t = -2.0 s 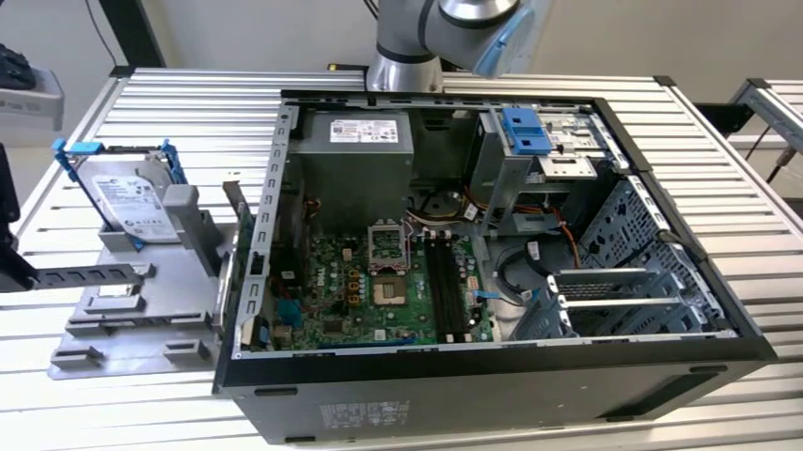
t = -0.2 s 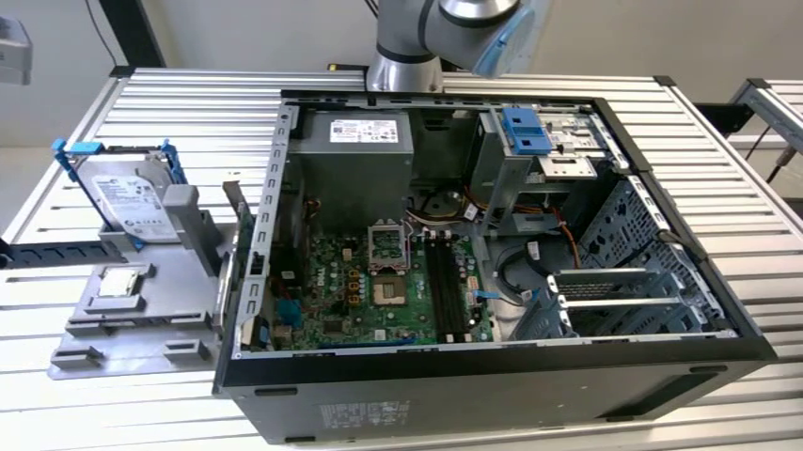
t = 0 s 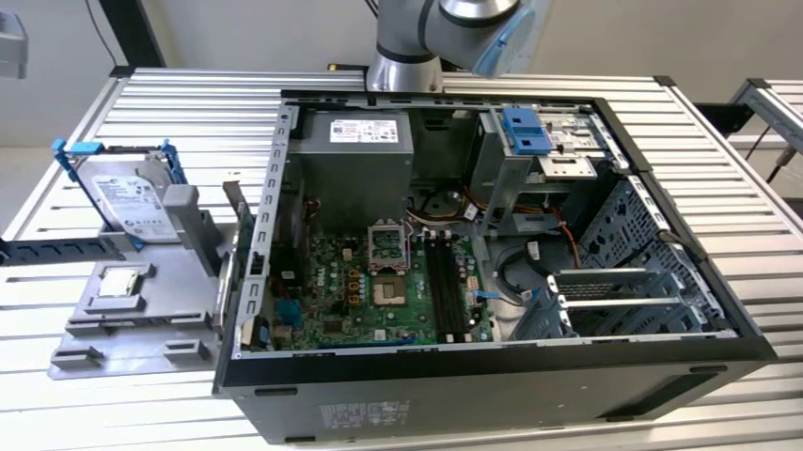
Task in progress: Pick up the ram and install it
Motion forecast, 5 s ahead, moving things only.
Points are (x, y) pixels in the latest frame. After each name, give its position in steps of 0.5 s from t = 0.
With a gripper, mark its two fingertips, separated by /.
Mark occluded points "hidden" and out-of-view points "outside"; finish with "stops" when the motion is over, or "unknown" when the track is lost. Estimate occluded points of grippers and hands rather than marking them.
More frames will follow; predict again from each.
blue RAM stick: (26, 252) (16, 242) (12, 238) (11, 238) (18, 238) (28, 238) (50, 237) (75, 236) (102, 236) (128, 236) (149, 235)
black robot gripper: (0, 261)/(0, 254) (0, 251)/(0, 244) (0, 247)/(0, 241) (0, 247)/(0, 241) (0, 247)/(0, 241) (3, 246)/(3, 240) (17, 245)/(19, 238) (42, 244)/(45, 237) (69, 243)/(72, 236) (98, 242)/(101, 236) (122, 241)/(124, 235)

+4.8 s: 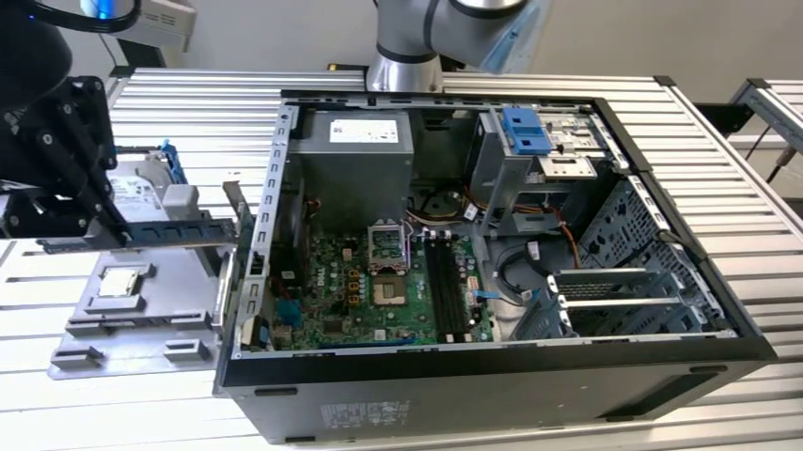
blue RAM stick: (138, 236) (166, 235) (191, 234) (216, 233) (240, 232) (263, 231) (281, 230) (289, 230) (297, 230) (306, 229) (317, 229)
black robot gripper: (110, 242)/(113, 236) (139, 241)/(142, 235) (166, 240)/(169, 234) (192, 239)/(194, 233) (218, 238)/(221, 232) (242, 237)/(244, 231) (259, 237)/(261, 230) (266, 236)/(269, 230) (273, 236)/(276, 230) (280, 236)/(283, 229) (292, 235)/(295, 229)

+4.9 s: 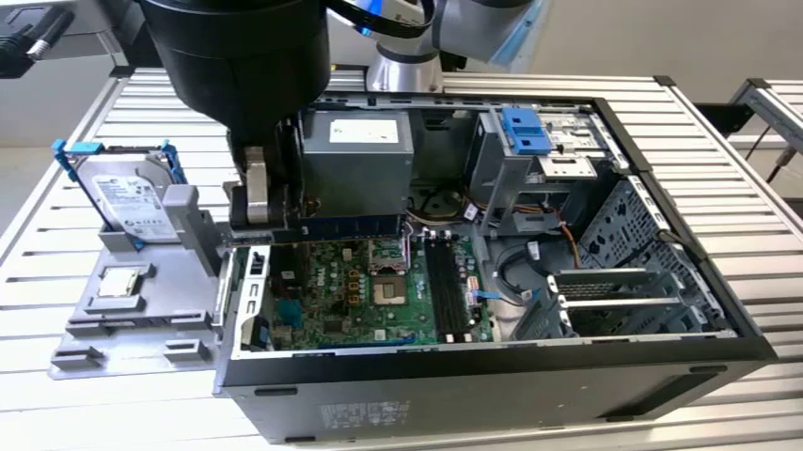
blue RAM stick: (312, 229) (337, 229) (361, 228) (386, 227) (404, 227) (414, 226) (423, 226) (443, 225) (460, 224) (473, 224) (473, 224)
black robot gripper: (286, 236)/(289, 229) (317, 234)/(319, 228) (348, 233)/(349, 227) (379, 232)/(380, 226) (402, 232)/(402, 225) (411, 231)/(411, 225) (421, 231)/(421, 224) (441, 230)/(440, 224) (459, 229)/(458, 223) (472, 229)/(470, 223) (472, 229)/(470, 223)

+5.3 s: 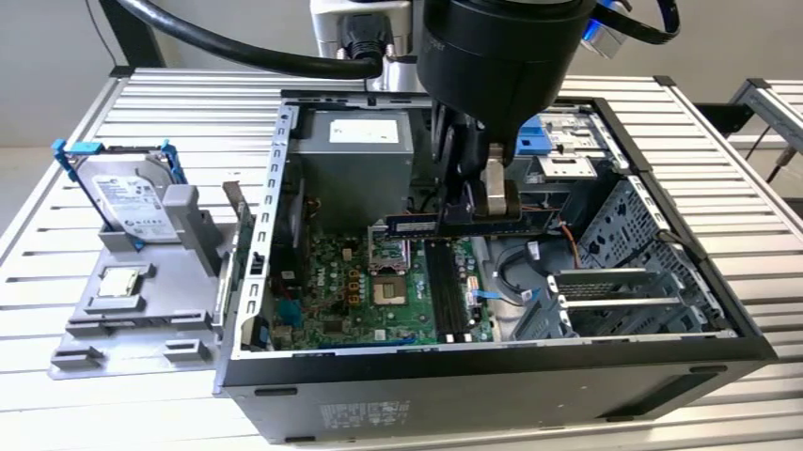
blue RAM stick: (473, 224) (476, 224) (488, 223) (503, 220) (510, 216) (513, 213) (512, 212) (511, 211) (510, 209) stops
black robot gripper: (472, 229)/(470, 223) (475, 228)/(474, 222) (487, 227)/(486, 221) (502, 225)/(501, 218) (508, 221)/(507, 215) (510, 218)/(509, 212) (509, 217)/(508, 211) (508, 216)/(507, 210) (507, 214)/(506, 208) (507, 214)/(506, 208) (505, 209)/(503, 202)

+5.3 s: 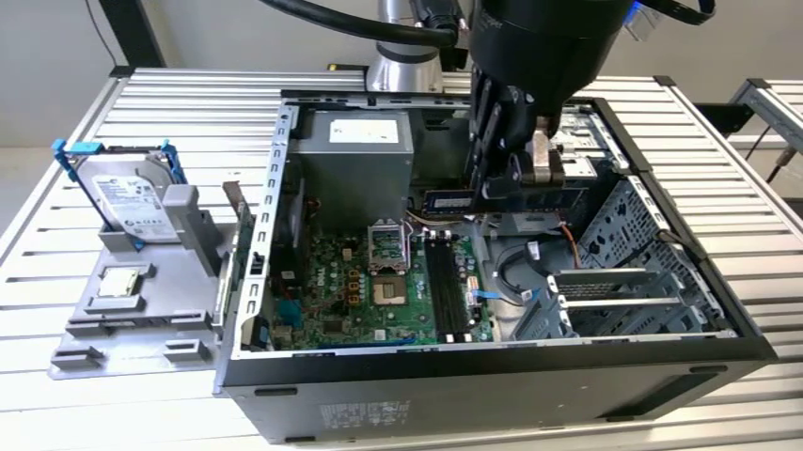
blue RAM stick: (506, 200) (500, 186) (495, 172) (491, 159) stops
black robot gripper: (503, 204)/(502, 198) (498, 189)/(496, 183) (492, 175)/(491, 169) (488, 163)/(486, 157) (486, 158)/(484, 151) stops

